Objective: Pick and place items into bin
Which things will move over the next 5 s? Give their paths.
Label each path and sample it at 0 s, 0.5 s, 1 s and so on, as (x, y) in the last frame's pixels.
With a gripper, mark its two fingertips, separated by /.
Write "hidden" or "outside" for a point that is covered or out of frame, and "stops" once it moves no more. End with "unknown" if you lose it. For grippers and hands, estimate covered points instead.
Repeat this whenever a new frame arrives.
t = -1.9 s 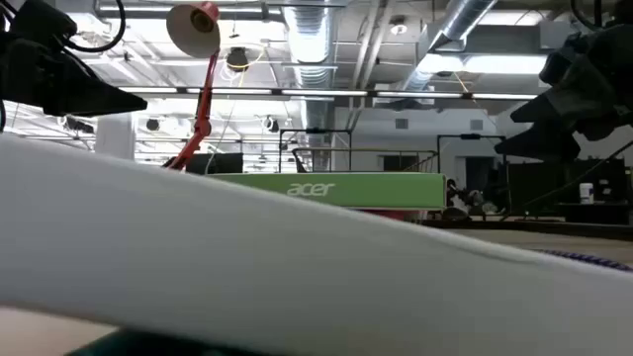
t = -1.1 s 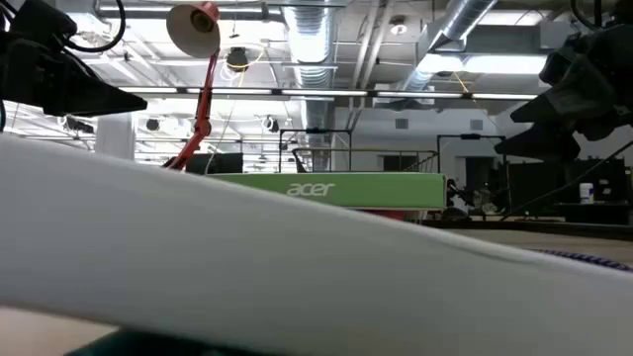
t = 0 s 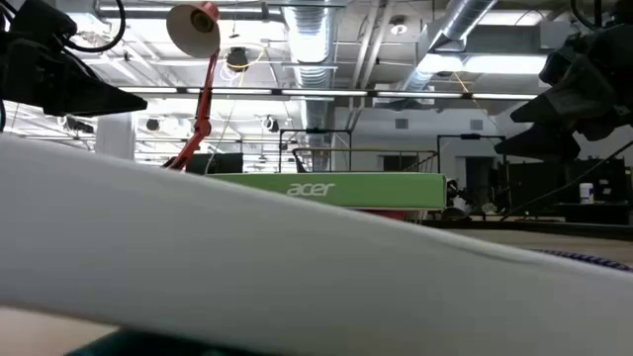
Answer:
robot's left gripper: (146, 106)/(141, 104) (146, 106)/(141, 104) (146, 106)/(141, 104) (146, 106)/(141, 104) (146, 106)/(141, 104) (146, 105)/(142, 103) outside outside outside (184, 13)/(165, 30) (185, 29)/(165, 48)

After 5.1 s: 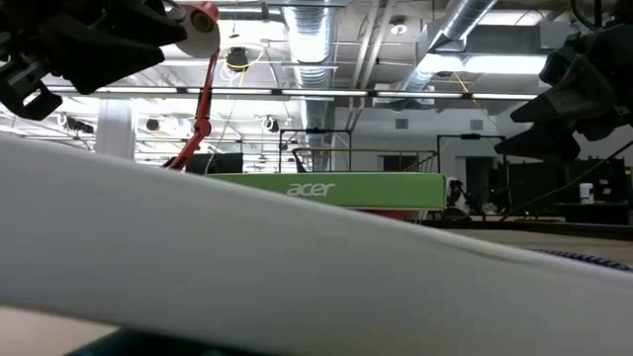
robot's left gripper: (184, 36)/(164, 55) (177, 39)/(155, 59) (189, 31)/(170, 50) (177, 29)/(155, 52) (162, 61)/(130, 82) (161, 86)/(116, 122) (181, 98)/(146, 142) (200, 141)/(172, 180) (196, 158)/(166, 196) (197, 160)/(167, 198) (236, 144)/(214, 174)

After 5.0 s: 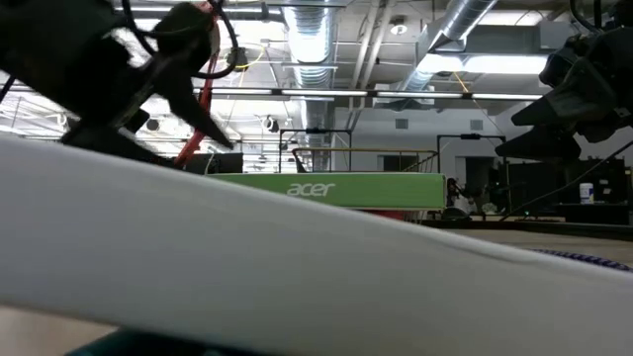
robot's left gripper: (236, 144)/(214, 174) (218, 110)/(203, 129) (190, 81)/(164, 95) (201, 71)/(174, 102) (214, 63)/(180, 106) (213, 76)/(166, 131) (179, 79)/(115, 137) (136, 66)/(54, 133) (38, 121)/outside (49, 161)/outside (118, 185)/(23, 288)

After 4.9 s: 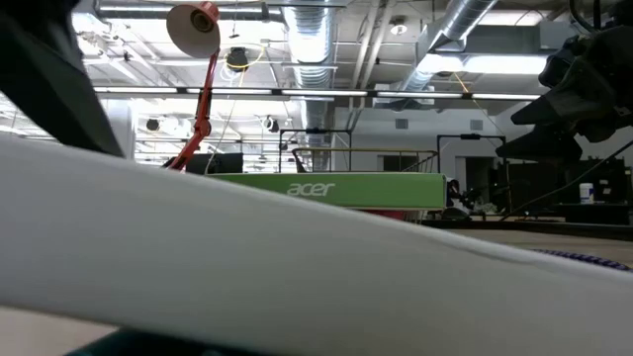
robot's left gripper: (109, 179)/(13, 283) (147, 190)/(63, 286) (174, 199)/(96, 289) (187, 195)/(109, 290) (195, 202)/(116, 295) (198, 210)/(117, 302) (200, 211)/(119, 303) (202, 217)/(120, 309) (203, 217)/(121, 308) (211, 218)/(132, 307) (200, 239)/(130, 314)

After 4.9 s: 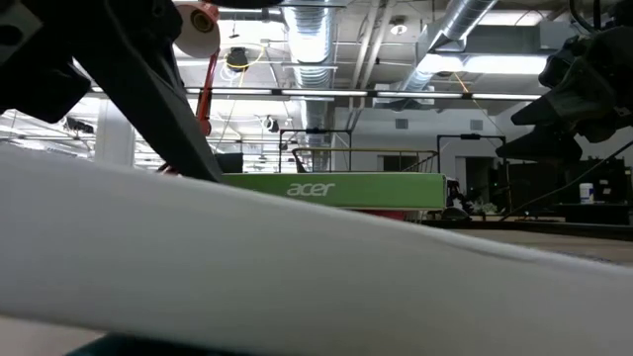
white product box: (316, 276) (313, 278) (310, 280) (311, 272) (322, 230) (349, 122) (367, 26) (356, 0) hidden hidden (292, 42)
robot's left gripper: (206, 230)/(129, 314) (183, 258)/(151, 294) (162, 242)/(133, 277) (163, 187)/(140, 220) (163, 156)/(145, 184) (140, 79)/(123, 109) (205, 10)/(195, 35) outside outside outside outside/(226, 8)

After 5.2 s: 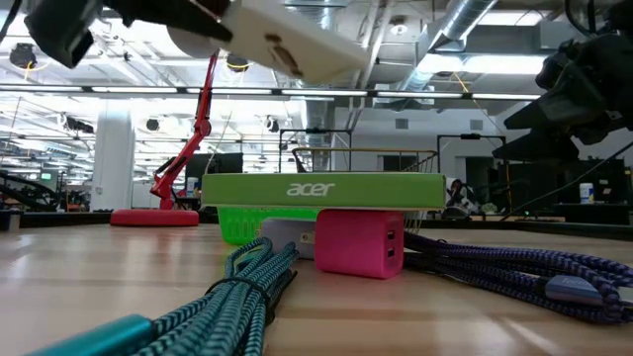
white product box: (292, 42) (276, 54) (252, 69) (244, 91) (255, 95) (265, 96) (280, 93) (299, 135) (298, 151) (290, 158) (284, 161)
robot's left gripper: (240, 33)/(235, 40) (240, 40)/(237, 45) (227, 59)/(227, 62) (219, 96)/(218, 99) (219, 108)/(218, 111) (242, 79)/(240, 82) (242, 72)/(240, 75) (256, 123)/(252, 127) (256, 128)/(252, 133) (260, 134)/(251, 142) (259, 144)/(251, 152)

